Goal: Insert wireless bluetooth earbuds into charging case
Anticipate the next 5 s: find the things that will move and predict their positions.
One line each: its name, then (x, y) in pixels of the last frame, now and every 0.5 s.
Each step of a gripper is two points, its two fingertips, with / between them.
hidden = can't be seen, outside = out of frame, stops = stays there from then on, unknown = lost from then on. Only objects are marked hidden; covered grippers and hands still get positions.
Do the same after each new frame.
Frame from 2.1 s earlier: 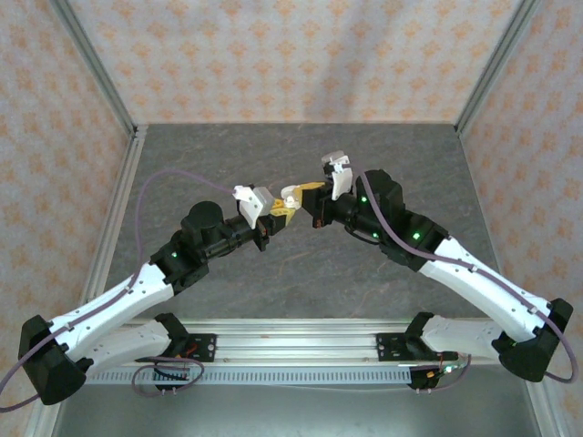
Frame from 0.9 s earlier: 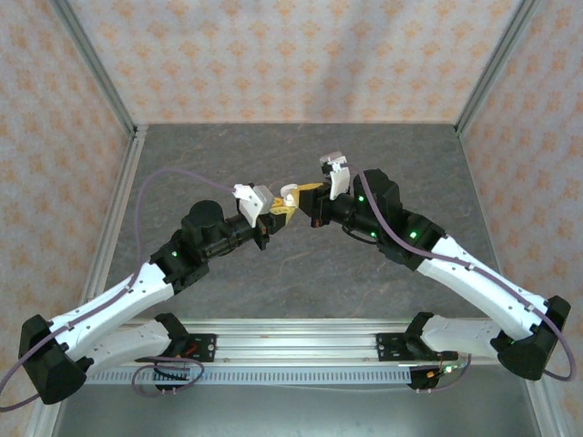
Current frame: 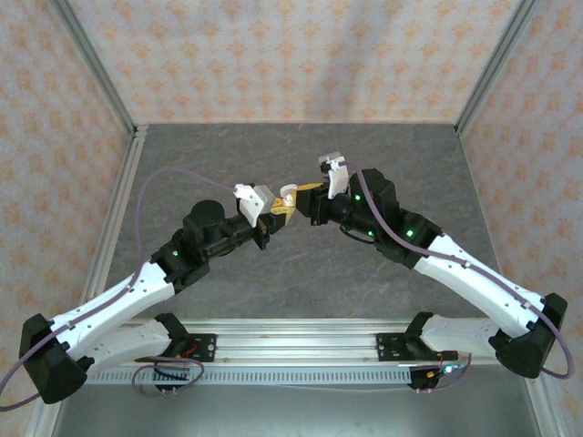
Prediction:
white earbud charging case: (289, 196) (288, 194) (288, 194) (292, 194) (302, 198) (305, 203) (305, 205) (306, 205) (306, 200) (304, 197) (286, 195)
robot's left gripper: (289, 204)/(291, 206) (289, 203)/(290, 205) (289, 203)/(290, 205) (289, 203)/(291, 205) (300, 208)/(301, 210) (301, 210)/(303, 212) (301, 208)/(302, 211) (302, 208)/(303, 210) (304, 203)/(305, 205) (303, 201)/(304, 203) (284, 197)/(286, 198)
robot's right gripper: (292, 195)/(296, 192) (290, 194)/(296, 190) (291, 187)/(298, 184) (295, 187)/(303, 184) (299, 179)/(308, 179) (299, 186)/(303, 185) (304, 191)/(307, 191) (305, 192)/(309, 191) (305, 187)/(309, 187) (306, 186)/(315, 185) (338, 179)/(351, 181)

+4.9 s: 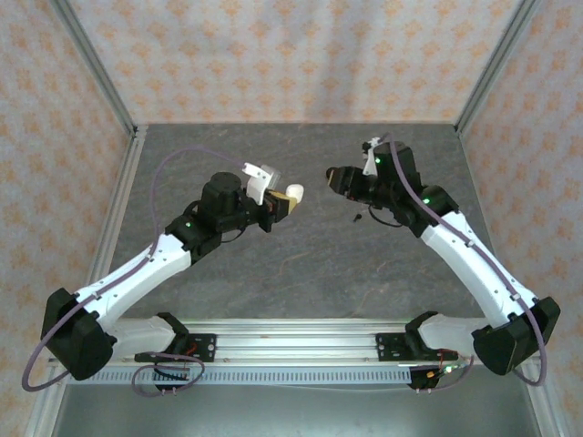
white earbud charging case: (294, 193) (255, 204) (241, 224) hidden (234, 230) (234, 230) (234, 230) (234, 230) hidden hidden hidden
round black charging case: (333, 174) (333, 174) (333, 174) hidden (333, 174) (333, 174) (333, 186) (332, 200) (325, 221) (319, 241) (313, 257)
robot's left gripper: (292, 198)/(293, 199) (256, 206)/(258, 206) (242, 226)/(244, 226) (227, 230)/(242, 229) (221, 210)/(241, 210) (222, 207)/(242, 207) (223, 209)/(243, 209) (221, 212)/(241, 212) (223, 217)/(243, 218) (232, 224)/(252, 226) (236, 227)/(255, 228)
robot's right gripper: (331, 181)/(343, 182) (338, 189)/(350, 192) (333, 203)/(348, 206) (330, 183)/(346, 185) (331, 167)/(348, 168) (325, 177)/(345, 178) (329, 178)/(341, 177) (321, 210)/(334, 208) (306, 256)/(325, 257) (307, 235)/(326, 238) (294, 250)/(313, 243)

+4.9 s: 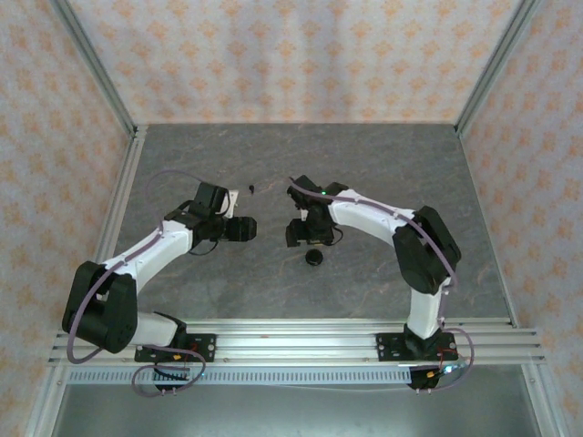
round black charging case: (313, 258) (314, 257) (315, 256) (315, 255) (315, 207) (313, 193) (316, 192) (316, 192) (310, 195) (305, 198) (305, 198)
robot's left gripper: (236, 227)/(255, 229) (231, 228)/(251, 230) (229, 231)/(248, 232) (233, 216)/(251, 218) (261, 189)/(279, 201) (296, 193)/(312, 206) (314, 186)/(322, 193) (321, 186)/(324, 189) (298, 184)/(300, 187) (304, 195)/(304, 199) (305, 197)/(305, 200)
robot's right gripper: (293, 247)/(313, 243) (302, 255)/(322, 245) (305, 261)/(320, 254) (307, 254)/(321, 252) (310, 201)/(322, 206) (310, 187)/(319, 194) (313, 187)/(321, 195) (314, 181)/(326, 193) (331, 176)/(345, 176) (319, 199)/(327, 193) (309, 199)/(312, 195)

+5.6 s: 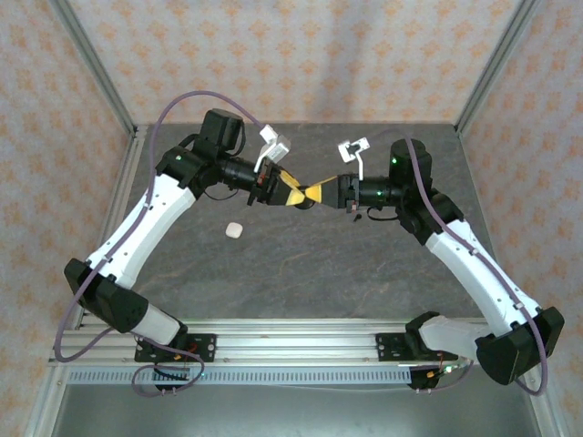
round black charging case: (304, 198) (305, 201) (305, 201) (304, 195) (305, 187) (305, 178) (305, 176) (304, 179) (303, 182) (302, 188) (289, 194)
robot's left gripper: (305, 195)/(304, 198) (306, 198)/(306, 200) (305, 198)/(305, 201) (302, 194)/(303, 196) (286, 177)/(296, 196) (289, 166)/(297, 176) (299, 170)/(304, 176) (303, 176)/(303, 176) (301, 182)/(301, 182) (300, 192)/(300, 192) (289, 198)/(289, 199)
robot's right gripper: (309, 195)/(309, 193) (309, 200)/(311, 196) (310, 207)/(312, 202) (309, 201)/(310, 200) (312, 187)/(313, 187) (311, 182)/(311, 182) (311, 182)/(311, 182) (311, 183)/(312, 182) (308, 186)/(312, 185) (313, 182)/(319, 182) (315, 179)/(321, 180)

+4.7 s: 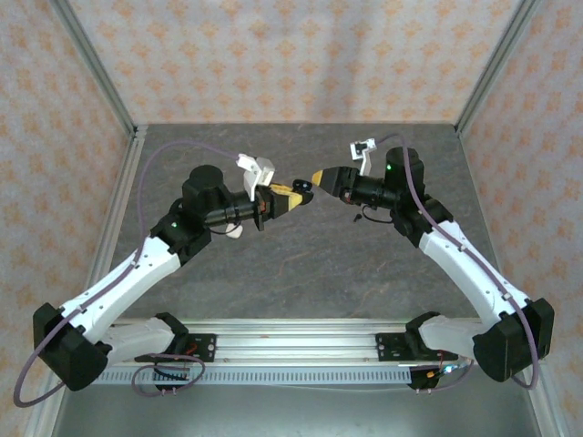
round black charging case: (302, 192) (280, 196) (262, 206) (256, 213) (253, 219) (252, 221) (253, 222) (270, 217) (287, 211) stops
black earbud: hidden hidden (251, 188) hidden hidden hidden hidden hidden hidden (336, 245) (336, 246)
robot's left gripper: (298, 195)/(298, 195) (276, 200)/(276, 200) (255, 211)/(256, 211) (249, 223)/(250, 223) (247, 226)/(247, 226) (248, 227)/(249, 227) (248, 227)/(248, 227) (264, 221)/(264, 222) (287, 213)/(288, 214) stops
robot's right gripper: (313, 181)/(319, 182) (320, 172)/(327, 174) (288, 174)/(300, 175) (255, 180)/(266, 180) (249, 184)/(260, 183) (247, 191)/(254, 190) (267, 197)/(267, 197) (328, 236)/(328, 236) (328, 239)/(338, 240) (329, 240)/(340, 240) (330, 246)/(340, 246)

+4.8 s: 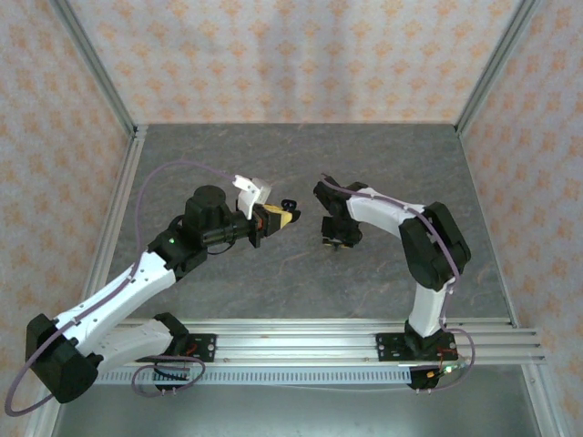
round black charging case: (290, 210) (290, 211) (291, 214) (294, 217) (294, 220) (293, 221) (295, 218) (299, 213) (303, 208) (307, 203) (309, 200)
black earbud: (336, 246) (336, 246) (335, 244) (337, 251) (339, 253) (339, 252) (338, 241) (337, 222) (336, 203) (330, 190) (323, 187)
robot's left gripper: (288, 213)/(288, 214) (288, 214)/(288, 214) (284, 221)/(285, 221) (294, 221)/(294, 221) (292, 222)/(292, 223) (290, 223)/(291, 224) (291, 227)/(291, 227) (293, 222)/(293, 222) (298, 213)/(299, 213) (305, 206)/(305, 207) (307, 204)/(307, 204)
robot's right gripper: (330, 245)/(341, 245) (331, 246)/(337, 246) (333, 240)/(336, 240) (334, 251)/(339, 251) (333, 251)/(342, 251) (332, 251)/(340, 251) (336, 246)/(338, 246) (340, 216)/(341, 216) (336, 193)/(336, 193) (333, 178)/(333, 178) (320, 178)/(320, 178)

